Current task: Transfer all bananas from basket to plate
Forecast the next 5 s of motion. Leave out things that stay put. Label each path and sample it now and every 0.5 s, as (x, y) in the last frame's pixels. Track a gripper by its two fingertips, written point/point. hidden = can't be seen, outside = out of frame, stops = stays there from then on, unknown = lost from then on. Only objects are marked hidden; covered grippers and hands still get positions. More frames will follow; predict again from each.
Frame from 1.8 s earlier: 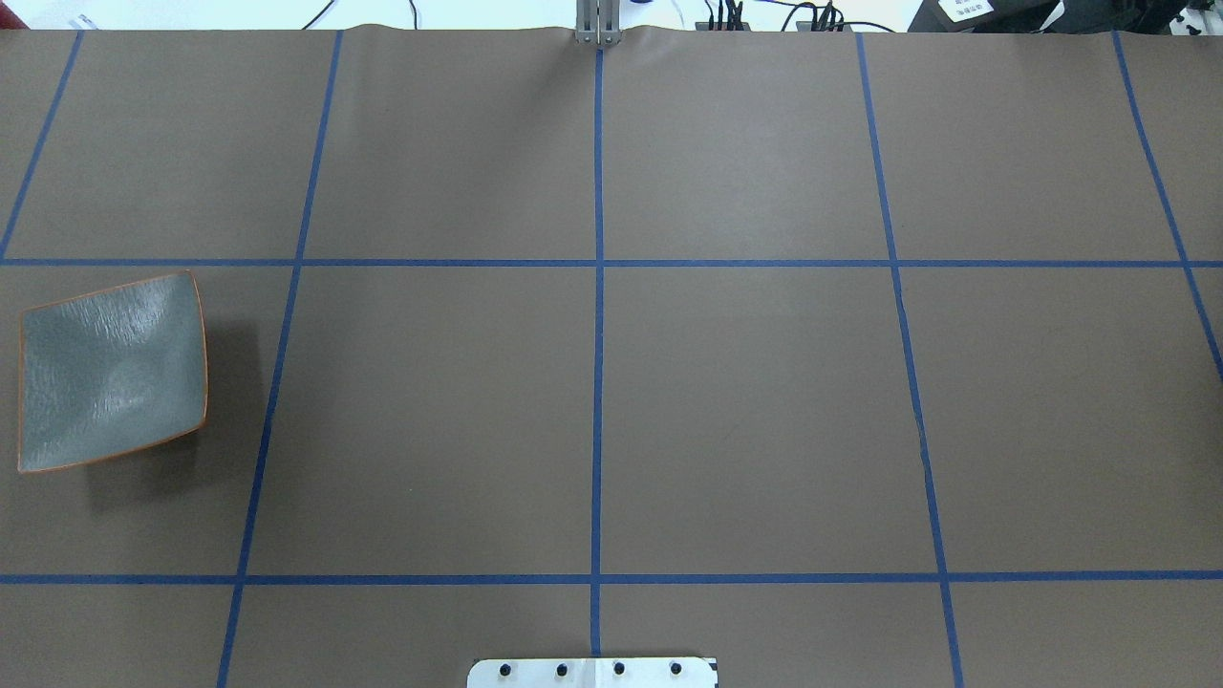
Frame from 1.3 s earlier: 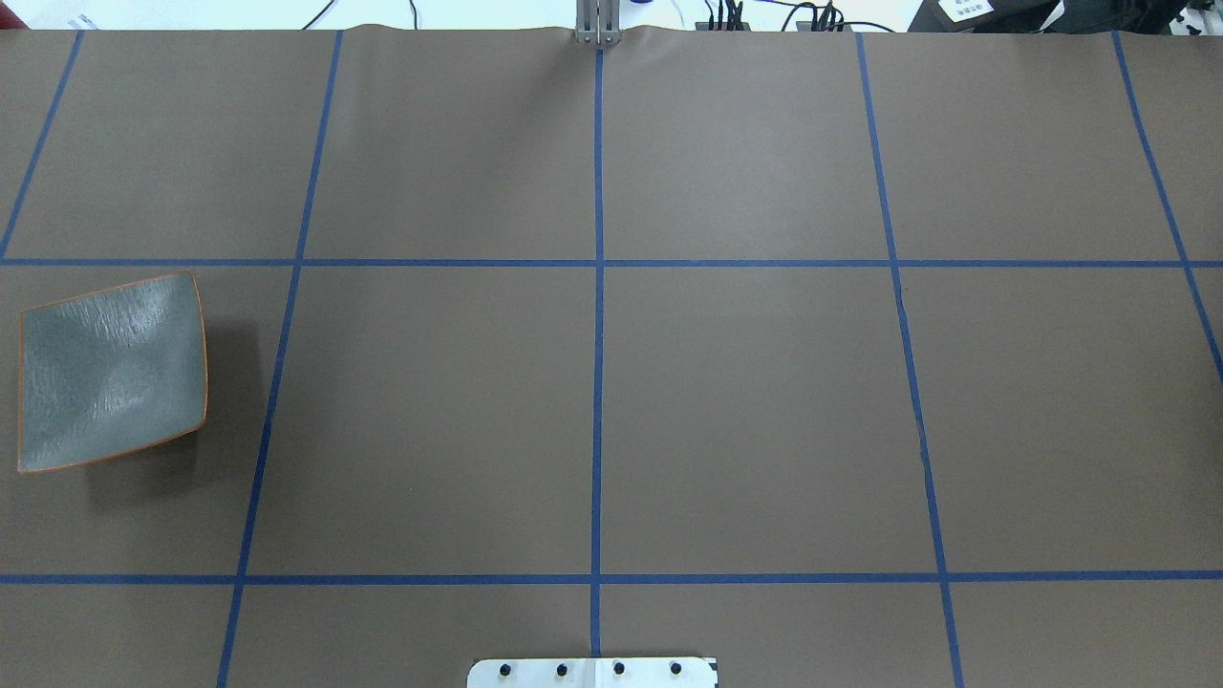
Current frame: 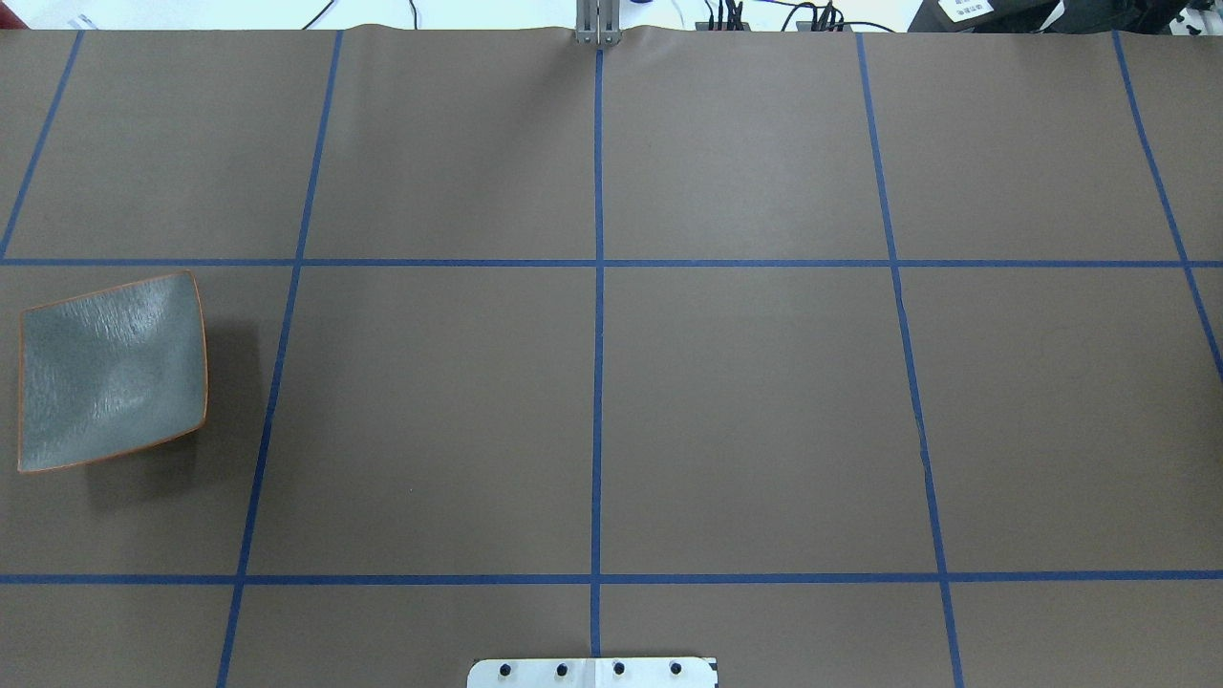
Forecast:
yellow banana: hidden hidden hidden hidden hidden (869, 156) (706, 171) (644, 188) (619, 198) (599, 206) (596, 209)
robot's left gripper: outside outside outside outside outside outside/(52, 141) (165, 148)/(240, 137) (284, 180)/(350, 140) (365, 180)/(421, 108) (463, 221)/(518, 132) (511, 257)/(568, 171)
robot's right gripper: outside outside outside outside (1105, 60)/(1139, 73) (868, 95)/(897, 113) (719, 104)/(747, 131) (672, 111)/(702, 141) (641, 119)/(670, 152) (627, 118)/(657, 151) (623, 120)/(653, 154)

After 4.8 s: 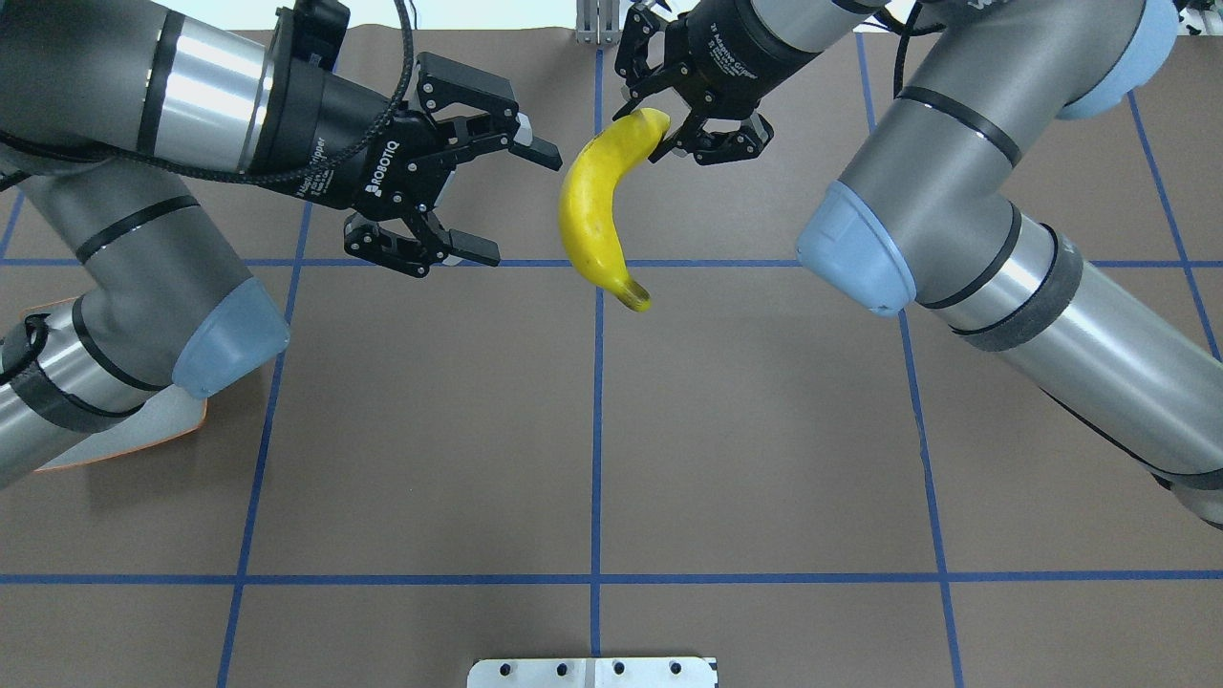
yellow banana: (596, 206) (594, 213) (590, 224) (584, 235) (582, 243) (584, 246) (588, 254) (580, 259) (502, 264) (363, 266) (206, 288)
robot's left gripper: (500, 250)/(556, 163) (526, 260)/(583, 175) (547, 269)/(604, 185) (554, 274)/(609, 194) (565, 278)/(613, 210) (583, 271)/(612, 231) (583, 271)/(609, 233) (577, 272)/(602, 235) (506, 283)/(527, 248) (365, 282)/(381, 252) (202, 306)/(220, 285)
robot's right gripper: (624, 119)/(654, 152) (620, 125)/(651, 158) (615, 137)/(646, 170) (604, 150)/(636, 183) (604, 152)/(636, 185) (605, 153)/(637, 186) (596, 147)/(644, 197) (591, 123)/(662, 201) (631, 103)/(698, 182) (680, 86)/(746, 160) (706, 89)/(778, 148)

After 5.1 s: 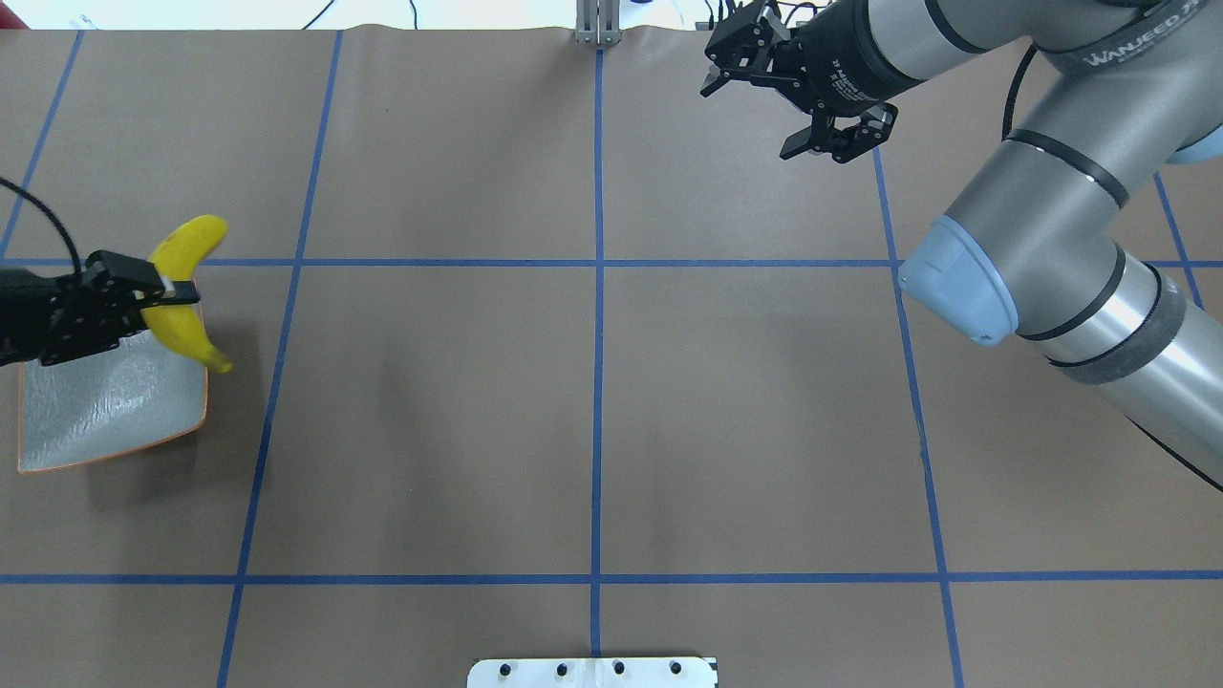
yellow banana: (183, 292) (129, 325) (118, 330) (113, 329) (93, 319) (61, 304) (68, 306) (76, 315) (74, 313) (87, 327) (112, 344)
robot's left gripper: (183, 313)/(201, 292) (121, 347)/(140, 326) (123, 350)/(141, 328) (106, 348)/(131, 334) (76, 337)/(113, 333) (39, 315)/(81, 322) (51, 325)/(92, 340) (42, 322)/(79, 341) (37, 317)/(74, 338) (42, 331)/(77, 353) (28, 327)/(104, 375)
robot's right gripper: (709, 90)/(781, 148) (720, 95)/(792, 147) (719, 97)/(791, 149) (711, 107)/(783, 158) (714, 114)/(785, 163) (715, 118)/(786, 167) (719, 122)/(790, 171) (722, 125)/(793, 173) stops

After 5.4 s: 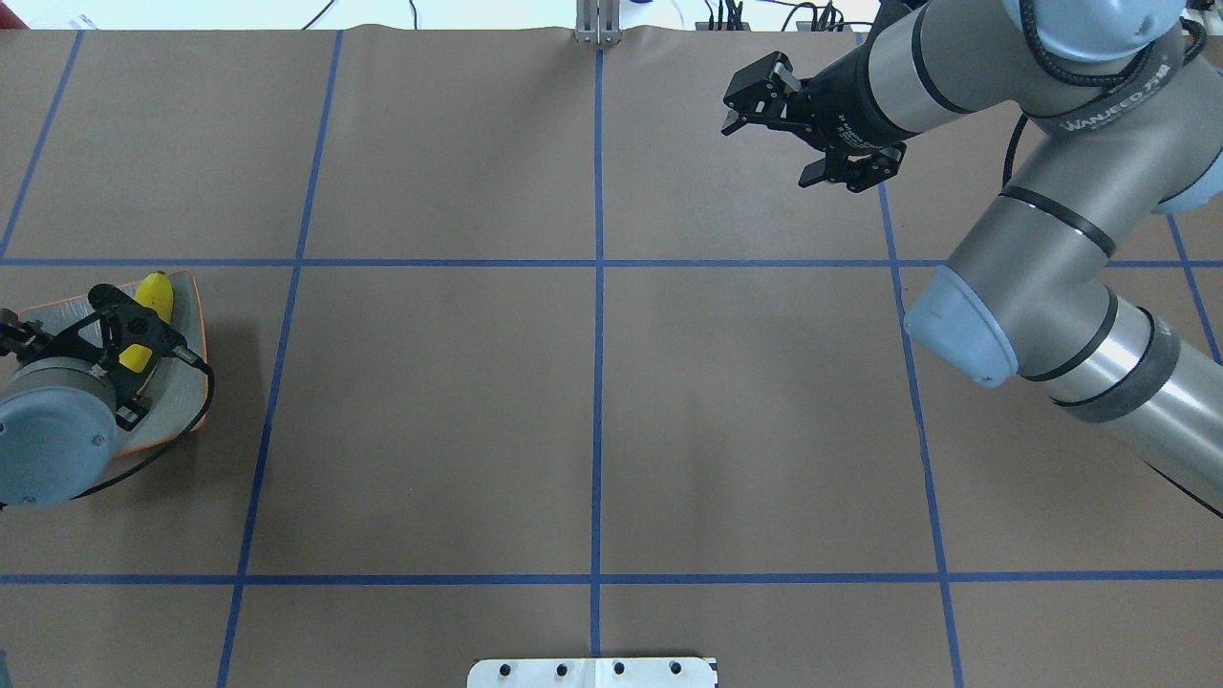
robot's left gripper: (38, 329)/(117, 379) (50, 300)/(132, 355) (75, 272)/(161, 324) (92, 270)/(177, 320) (109, 267)/(194, 315) (122, 267)/(206, 312) (132, 270)/(215, 314) (136, 269)/(219, 313) (140, 269)/(222, 312) stops
robot's right gripper: (730, 128)/(800, 175) (778, 124)/(849, 165) (937, 139)/(1010, 158) (1089, 166)/(1170, 163) outside outside outside outside outside outside outside

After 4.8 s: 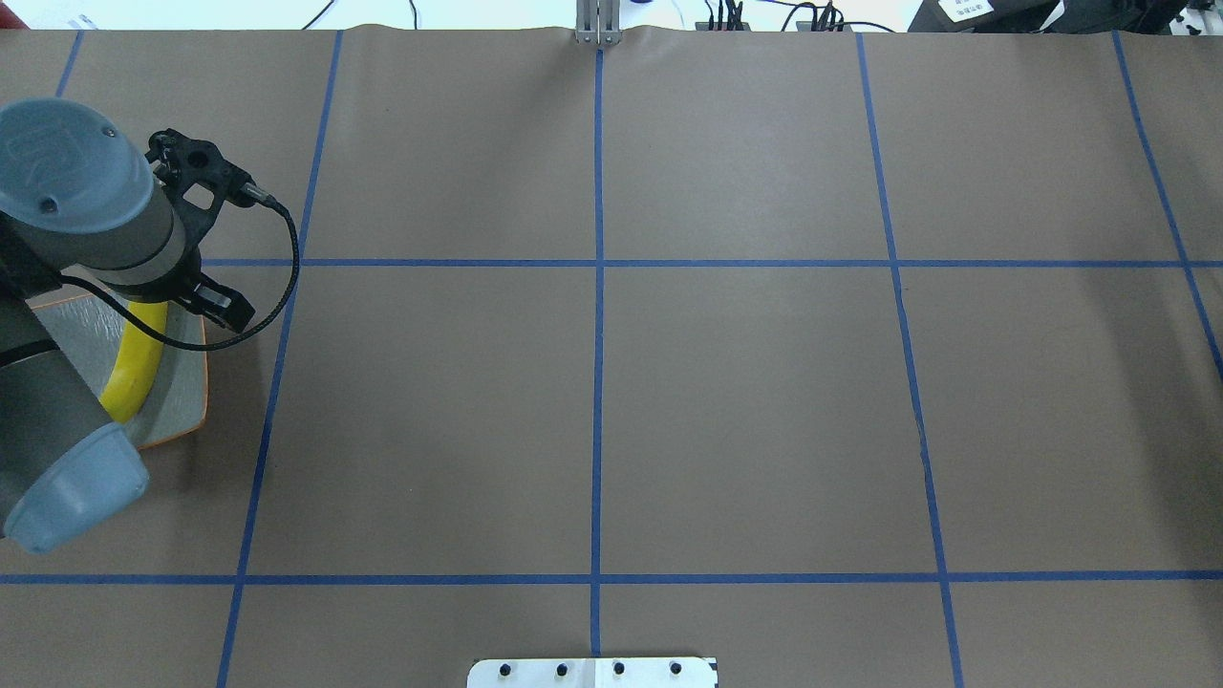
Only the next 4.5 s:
robot's left gripper: (144, 274)/(225, 317) (154, 272)/(234, 314) (156, 273)/(236, 314) (158, 275)/(238, 315) (160, 277)/(240, 317) (164, 282)/(244, 322) (173, 293)/(253, 331) (178, 299)/(257, 337) (190, 298)/(269, 335) (237, 287)/(317, 321)
robot's right gripper: outside outside outside outside outside outside outside outside outside (1123, 140)/(1154, 145)

